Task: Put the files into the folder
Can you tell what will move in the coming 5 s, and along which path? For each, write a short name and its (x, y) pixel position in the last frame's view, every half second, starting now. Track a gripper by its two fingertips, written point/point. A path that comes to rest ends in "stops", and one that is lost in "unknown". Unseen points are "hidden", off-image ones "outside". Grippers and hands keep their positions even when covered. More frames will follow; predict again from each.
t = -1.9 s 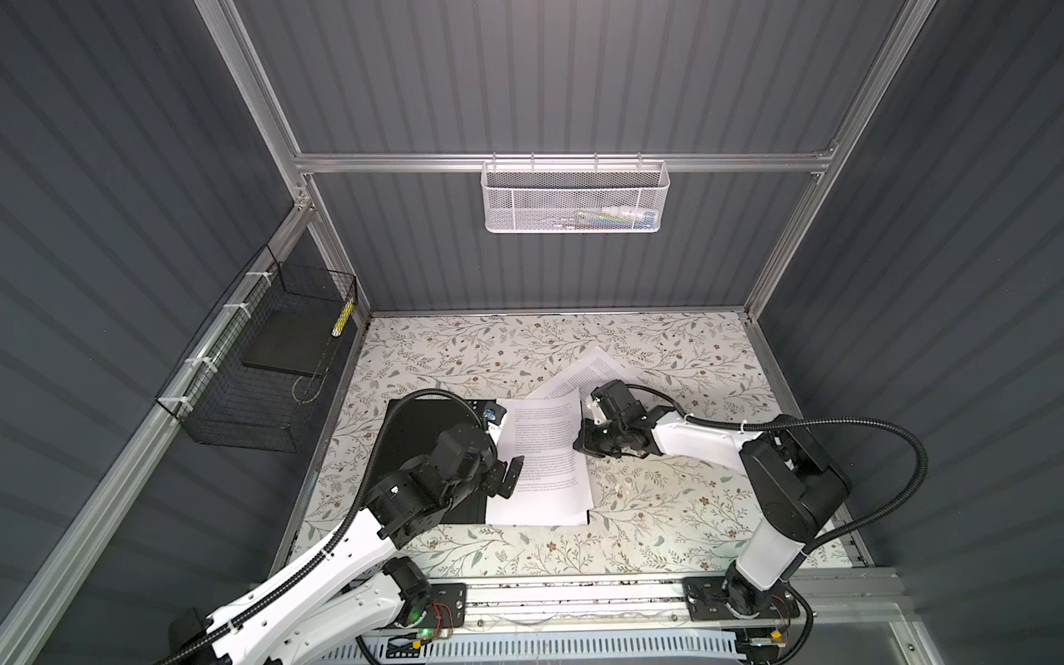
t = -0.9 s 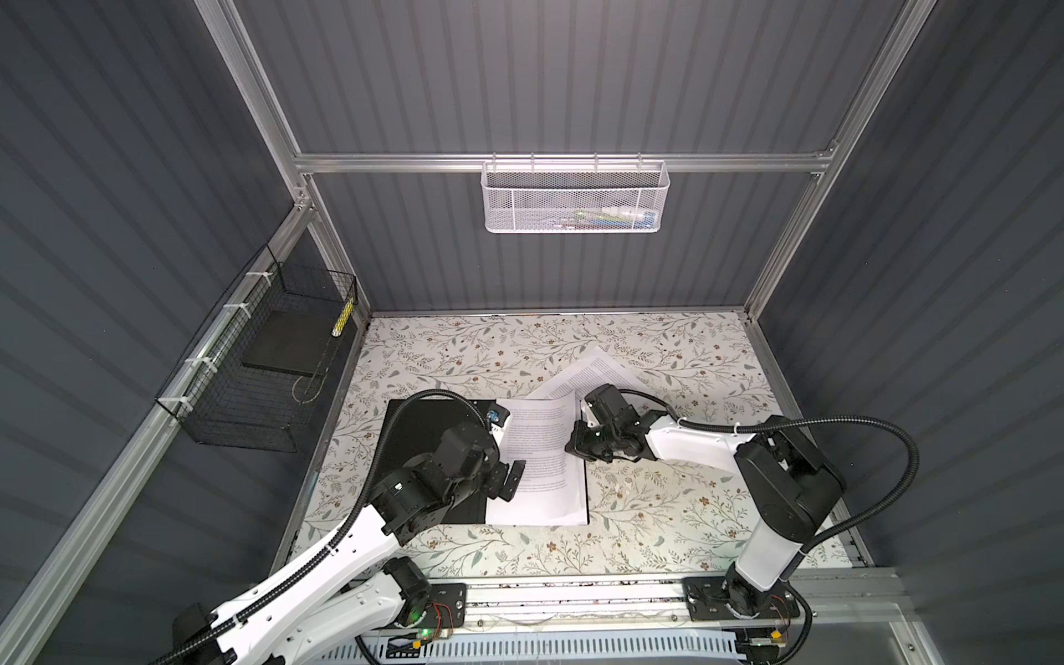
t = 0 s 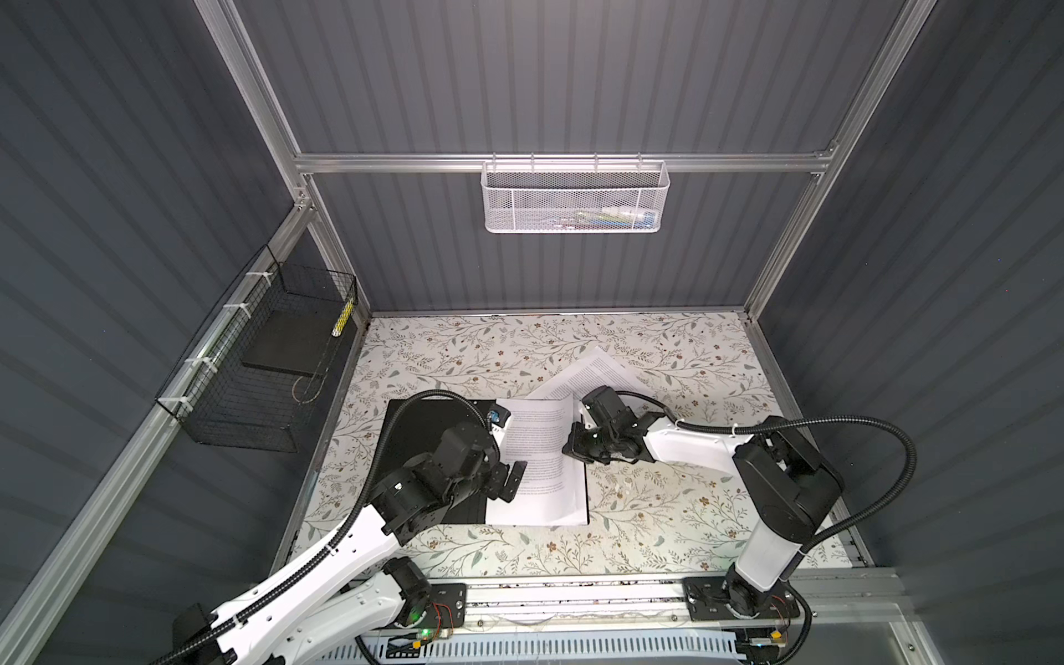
printed paper sheet: (590, 397) (590, 397) (590, 397) (590, 397) (590, 397) (595, 401) (636, 412) (640, 413) (643, 414) (652, 422) (663, 436)
robot's left gripper: (484, 441)/(524, 465) (484, 442)/(525, 465) (484, 442)/(525, 465) (484, 442)/(525, 465) (485, 441)/(525, 464) (485, 441)/(525, 464) (502, 435)/(541, 458) (596, 429)/(631, 447) (620, 421)/(651, 439) (651, 448)/(681, 472) (664, 444)/(697, 467)
robot's right gripper: (562, 450)/(563, 451) (561, 450)/(564, 451) (561, 449)/(572, 453) (575, 424)/(611, 436) (569, 397)/(601, 411) (574, 393)/(602, 414) (639, 405)/(664, 434) (682, 404)/(704, 434) (700, 421)/(720, 453) (711, 425)/(729, 460) (723, 419)/(742, 454)

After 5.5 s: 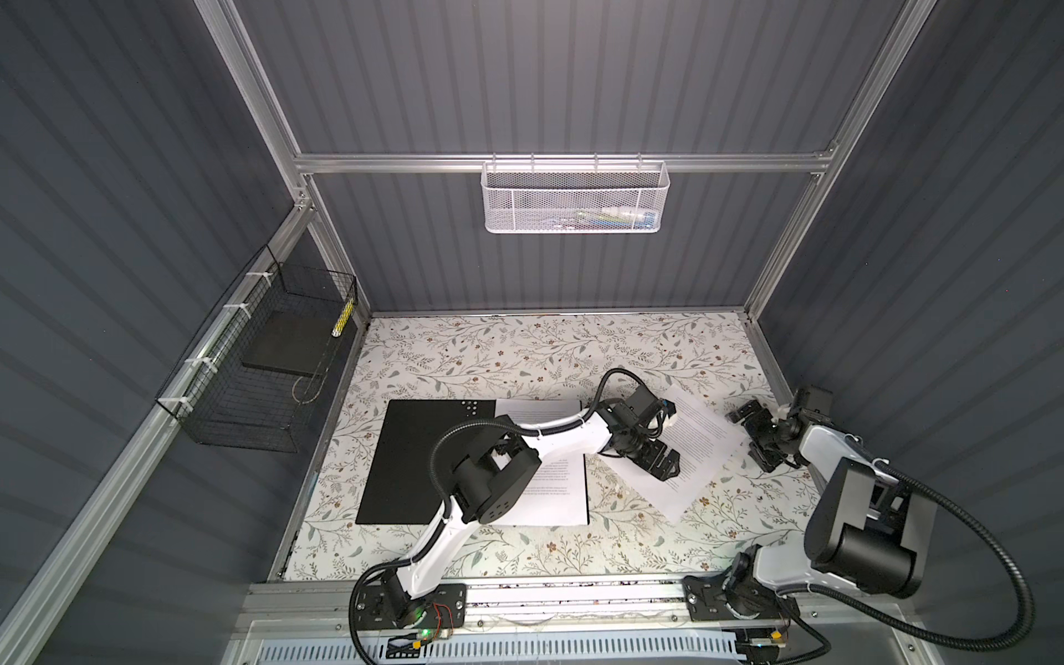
printed paper sheet: (675, 451) (675, 451) (675, 451) (668, 447) (661, 440) (657, 436) (653, 439) (648, 442) stops
robot's left gripper: (646, 452)/(678, 472) (639, 455)/(669, 477) (640, 456)/(670, 478) (640, 456)/(670, 478) (645, 455)/(674, 476) (646, 455)/(675, 476) (637, 462)/(665, 485) (630, 467)/(658, 490) stops
robot's right gripper: (727, 416)/(749, 451) (725, 410)/(746, 445) (722, 403)/(743, 435) (714, 403)/(737, 435) (690, 401)/(715, 430) (676, 410)/(699, 439) (684, 383)/(709, 410) (661, 380)/(692, 399) (649, 390)/(682, 404) (639, 405)/(667, 425) (644, 415)/(664, 433)

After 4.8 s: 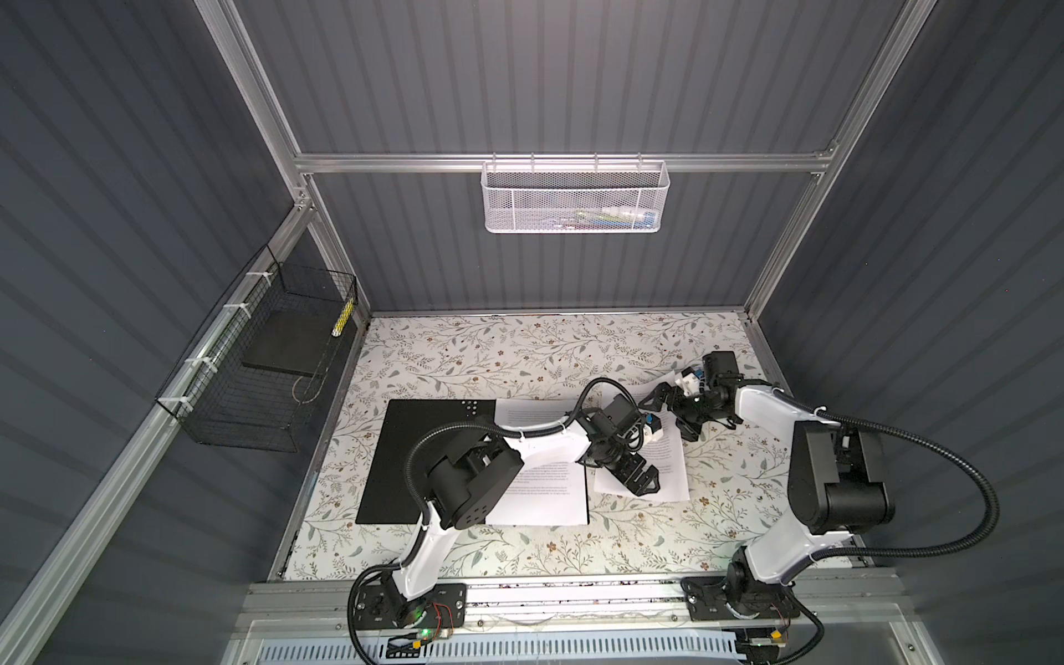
printed paper sheet: (642, 439) (640, 437) (646, 435) (653, 433) (631, 435) (592, 440) (552, 446) (541, 453) stops
robot's left gripper: (628, 464)/(656, 488) (628, 464)/(656, 488) (628, 464)/(656, 487) (630, 449)/(659, 469) (547, 413)/(586, 437) (464, 432)/(511, 452) (470, 436)/(515, 457) (481, 442)/(523, 465) stops
robot's right gripper: (639, 406)/(663, 428) (651, 420)/(666, 432) (663, 429)/(667, 433) (672, 428)/(673, 429) (649, 397)/(650, 398) (559, 382)/(561, 383) (576, 441)/(578, 441) (565, 448)/(566, 448) stops

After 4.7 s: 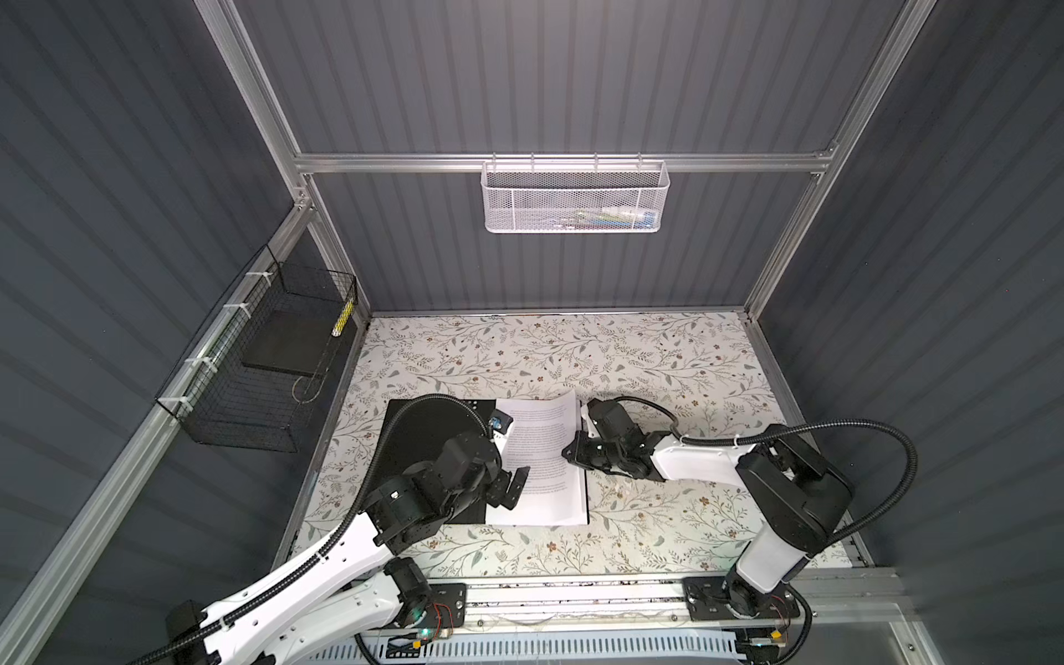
printed paper sheet: (537, 457) (537, 457) (537, 457) (538, 460) (539, 461) (539, 461) (539, 461) (541, 461) (570, 471) (611, 471) (630, 470)
black folder: (479, 461) (479, 461) (479, 461) (479, 461) (479, 461) (479, 461) (479, 461) (483, 461) (510, 468) (550, 469) (569, 469)
robot's left gripper: (485, 445)/(527, 469) (485, 445)/(527, 469) (486, 446)/(527, 470) (489, 448)/(529, 472) (494, 454)/(534, 475) (487, 450)/(530, 454) (475, 451)/(511, 441) (488, 451)/(521, 442) (516, 461)/(549, 456) (563, 457)/(596, 453) (561, 454)/(596, 447)
robot's right gripper: (562, 453)/(563, 454) (560, 451)/(561, 452) (559, 452)/(560, 452) (556, 451)/(567, 456) (557, 446)/(572, 451) (567, 434)/(594, 443) (572, 443)/(603, 456) (574, 441)/(602, 456) (590, 430)/(616, 449) (635, 421)/(659, 446) (647, 418)/(672, 444)

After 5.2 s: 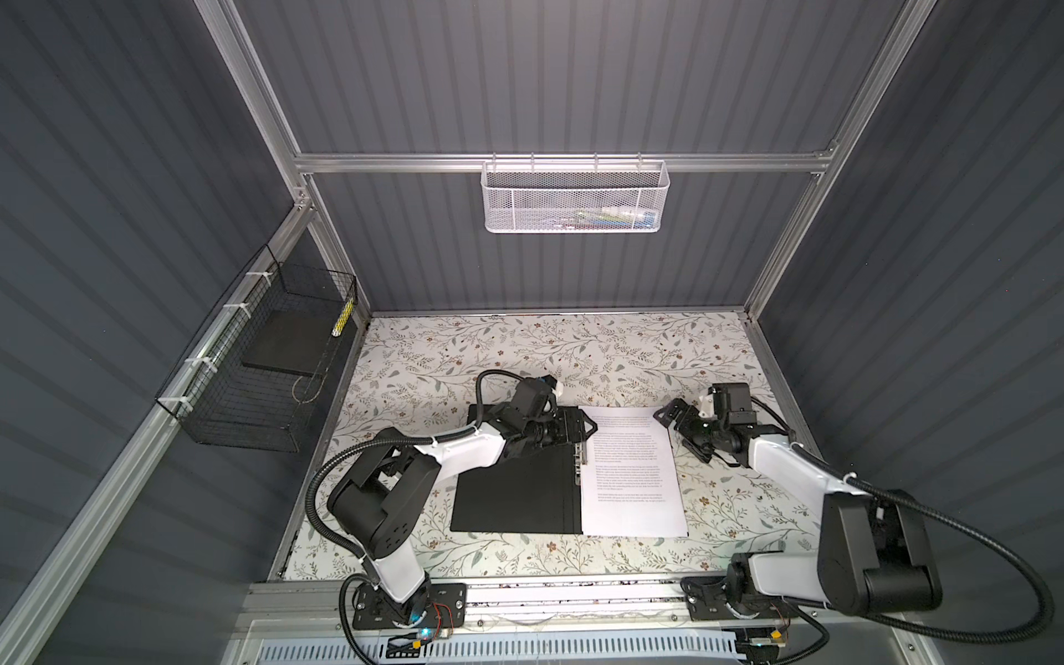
robot's left gripper: (566, 435)/(597, 429) (573, 431)/(601, 426) (580, 432)/(606, 426) (585, 432)/(607, 423) (593, 446)/(613, 440) (538, 414)/(569, 420) (491, 482)/(528, 483) stops
robot's right gripper: (655, 415)/(682, 441) (658, 429)/(687, 452) (651, 439)/(680, 460) (648, 440)/(677, 462) (651, 431)/(679, 456) (633, 431)/(653, 454) (582, 445)/(594, 460) (575, 447)/(580, 457) (574, 449)/(577, 456) (574, 453)/(576, 457) (574, 457)/(574, 459)

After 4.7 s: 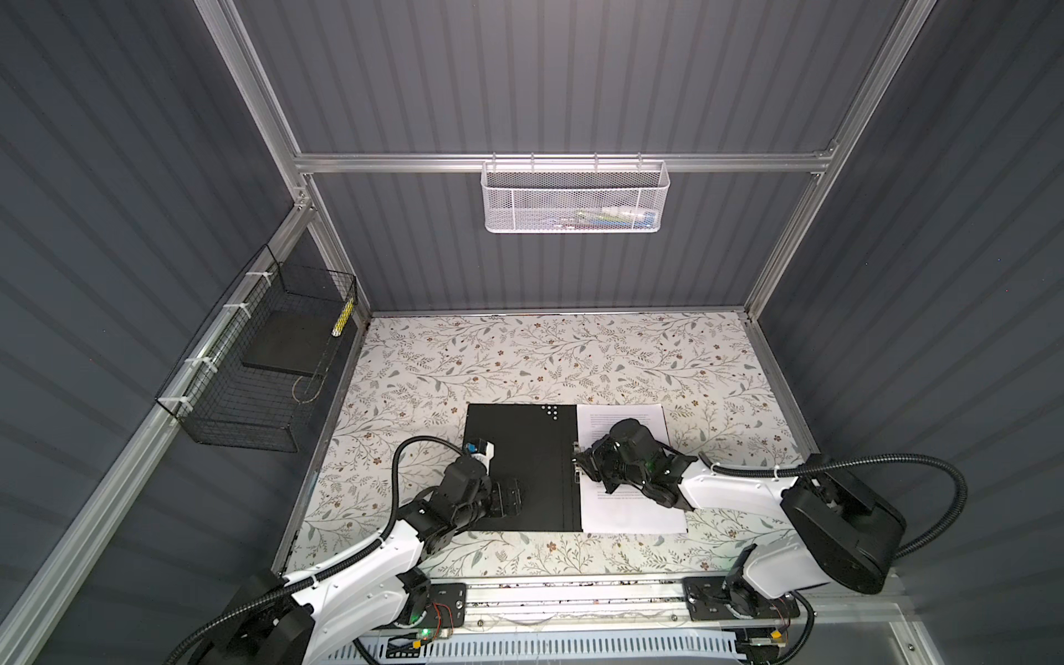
printed paper sheet: (628, 469) (624, 452) (622, 443) (624, 438) stops
black folder: (567, 467) (563, 458) (563, 452) (565, 449) (566, 445) stops
robot's left gripper: (491, 489)/(526, 487) (492, 487)/(528, 485) (503, 474)/(538, 470) (504, 472)/(538, 467) (504, 472)/(538, 467) (504, 472)/(538, 467) (504, 472)/(538, 467) (503, 472)/(538, 466) (502, 469)/(536, 461) (493, 471)/(528, 460) (491, 472)/(526, 460)
robot's right gripper: (575, 456)/(576, 459) (572, 454)/(573, 456) (578, 429)/(579, 431) (580, 420)/(584, 429) (575, 421)/(579, 429) (575, 424)/(579, 430) (576, 425)/(578, 429) (577, 431)/(578, 432) (581, 439)/(582, 440) (586, 446)/(587, 447) (587, 449)/(588, 450)

